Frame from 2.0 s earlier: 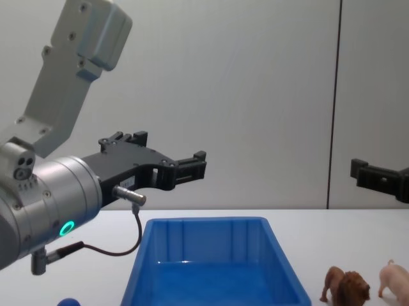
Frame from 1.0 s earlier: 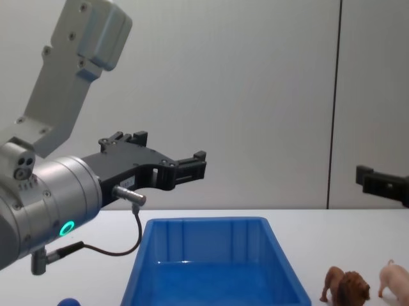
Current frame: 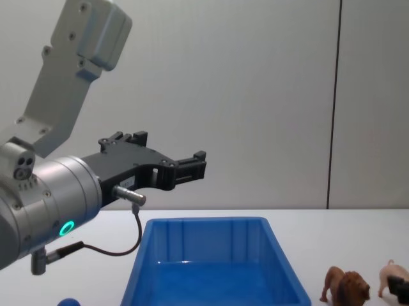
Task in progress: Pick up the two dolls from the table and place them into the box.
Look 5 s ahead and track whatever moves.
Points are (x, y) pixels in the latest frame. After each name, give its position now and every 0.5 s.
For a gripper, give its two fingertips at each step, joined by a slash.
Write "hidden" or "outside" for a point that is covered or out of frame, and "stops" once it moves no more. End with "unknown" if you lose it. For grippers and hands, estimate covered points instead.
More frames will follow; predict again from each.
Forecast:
pink toy pig: (399, 286) (399, 286) (394, 263) (389, 240) (341, 185) (266, 192) (181, 285) stops
robot's right gripper: (390, 287)/outside outside outside (387, 257)/(404, 251) (337, 195)/(353, 190) (270, 185)/(284, 179) (211, 204)/(242, 191) (236, 197)/(275, 181) (278, 215)/(320, 199) (309, 265)/(352, 249) (319, 291)/(352, 279)

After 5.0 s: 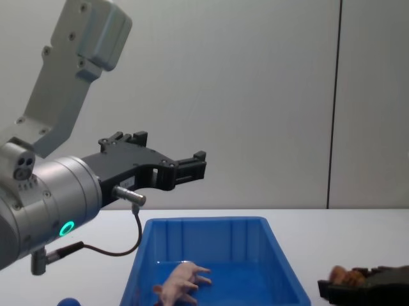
brown toy lion: (346, 289) (345, 281) (336, 235) (288, 183) (250, 257) (236, 299) stops
robot's left gripper: (143, 141)/(198, 161) (143, 141)/(198, 161) (143, 141)/(198, 161) (143, 141)/(198, 161) (143, 141)/(198, 161) (143, 141)/(198, 161) (140, 143)/(194, 163) (90, 175)/(148, 197) (39, 225)/(101, 245) (31, 262)/(91, 282) (34, 293)/outside
robot's right gripper: (319, 291)/(352, 279) (319, 288)/(346, 277) (310, 234)/(337, 222) (262, 169)/(289, 160) (214, 191)/(254, 179) (238, 195)/(277, 183) (286, 197)/(323, 184) (300, 197)/(337, 183) (305, 197)/(342, 183) stops

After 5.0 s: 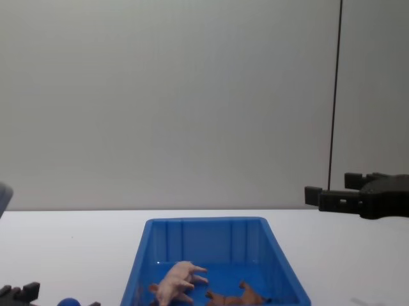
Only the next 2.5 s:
rounded blue toy: (69, 305) (69, 305) (73, 301) (75, 247) (131, 178) (192, 280)
robot's left gripper: (34, 293)/outside (51, 305)/outside outside (69, 244)/(89, 255) (124, 180)/(140, 188) (177, 157)/(217, 175)

